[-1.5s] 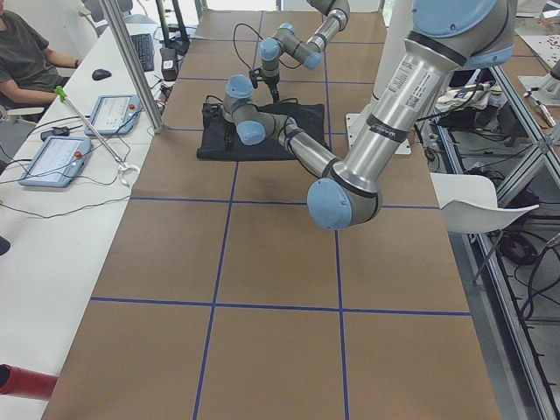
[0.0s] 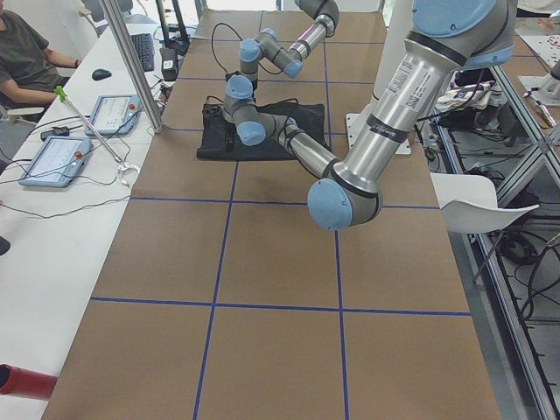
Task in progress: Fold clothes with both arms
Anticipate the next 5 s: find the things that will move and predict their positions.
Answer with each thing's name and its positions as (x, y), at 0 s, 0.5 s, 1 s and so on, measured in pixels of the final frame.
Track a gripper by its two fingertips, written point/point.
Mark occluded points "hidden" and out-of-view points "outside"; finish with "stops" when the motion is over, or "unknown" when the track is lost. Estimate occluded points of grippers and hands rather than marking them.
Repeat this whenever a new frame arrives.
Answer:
robot's left gripper: (227, 150)/(227, 131) (227, 151)/(227, 132) (227, 151)/(227, 131) (228, 149)/(228, 129) (229, 147)/(229, 128) (234, 146)/(235, 126) (263, 149)/(261, 128) (297, 152)/(292, 133) (319, 153)/(312, 134) (326, 155)/(318, 137) (326, 156)/(319, 139)
robot's right gripper: (253, 110)/(248, 97) (252, 113)/(247, 99) (251, 111)/(246, 97) (248, 105)/(243, 91) (245, 98)/(240, 85) (253, 92)/(250, 81) (267, 86)/(266, 78) (275, 86)/(275, 82) stops

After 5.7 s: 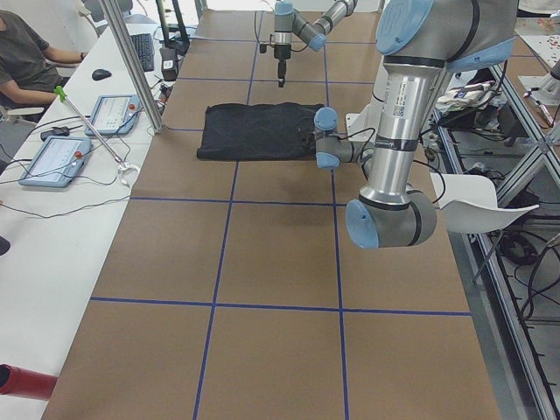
robot's right gripper: (281, 86)/(282, 83) (296, 99)/(300, 95) (308, 109)/(313, 102) (313, 110)/(318, 102) stops

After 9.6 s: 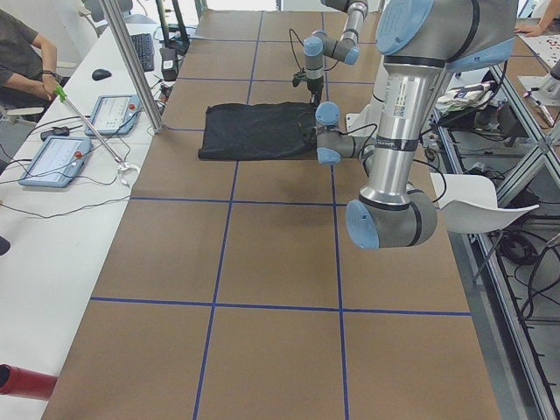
black shirt: (263, 131) (263, 131) (264, 130) (267, 129) (268, 129) (262, 128) (257, 128) (253, 128) (249, 127) stops
robot's left gripper: (324, 139)/(324, 139) (324, 138)/(323, 138) (326, 132)/(326, 131) (331, 131)/(330, 131) (333, 125)/(333, 124) (308, 114)/(307, 114) (272, 117)/(272, 117) (253, 124)/(253, 124) (242, 130)/(241, 129) (233, 136)/(233, 135) (230, 131)/(230, 131)
robot's right gripper: (318, 112)/(318, 111) (317, 111)/(317, 111) (320, 106)/(320, 106) (328, 102)/(328, 102) (324, 98)/(324, 98) (301, 86)/(301, 86) (281, 83)/(281, 83) (262, 85)/(262, 85) (248, 90)/(248, 90) (241, 92)/(241, 92) (236, 92)/(237, 92)

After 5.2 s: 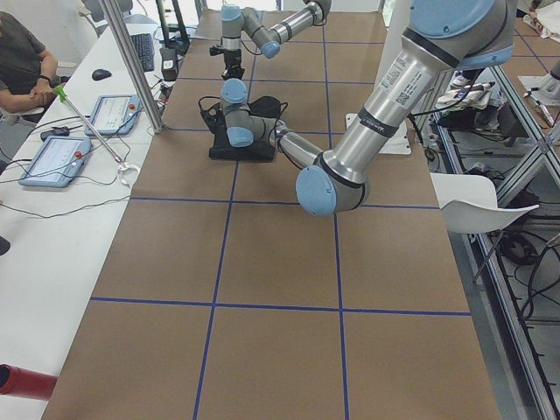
robot's left gripper: (228, 128)/(227, 127) (218, 127)/(218, 126) (214, 135)/(213, 135) (213, 133)/(213, 133) (213, 132)/(212, 130) (214, 139)/(203, 123) (214, 146)/(201, 129) (216, 156)/(204, 141) stops
robot's right gripper: (235, 92)/(235, 92) (233, 92)/(234, 92) (233, 93)/(233, 93) (233, 94)/(233, 94) (229, 94)/(233, 92) (219, 87)/(233, 82) (227, 92)/(239, 87) (236, 97)/(241, 90) (246, 100)/(243, 90) (255, 104)/(251, 93) (259, 106)/(256, 98)

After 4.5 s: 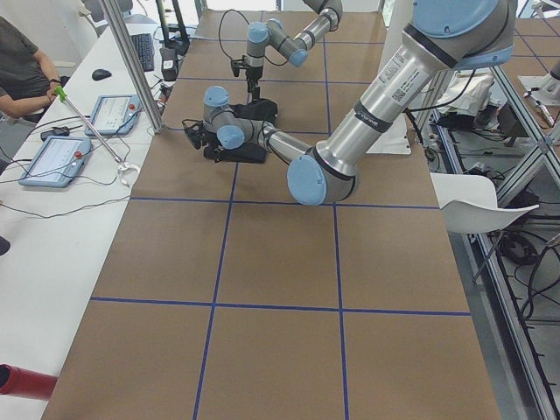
robot's left gripper: (217, 161)/(206, 145) (217, 159)/(206, 144) (217, 157)/(206, 141) (218, 154)/(206, 138) (218, 154)/(206, 138) (218, 154)/(206, 138) (217, 153)/(206, 136) (219, 155)/(213, 136) (211, 180)/(212, 160) (198, 214)/(207, 192) (192, 242)/(203, 218)
robot's right gripper: (255, 103)/(251, 93) (259, 106)/(256, 98) (256, 102)/(256, 102) (249, 95)/(249, 95) (247, 93)/(247, 93) (248, 96)/(247, 92) (242, 92)/(240, 82) (236, 72)/(236, 62) (236, 51)/(237, 41) (242, 35)/(241, 25) (249, 21)/(247, 13)

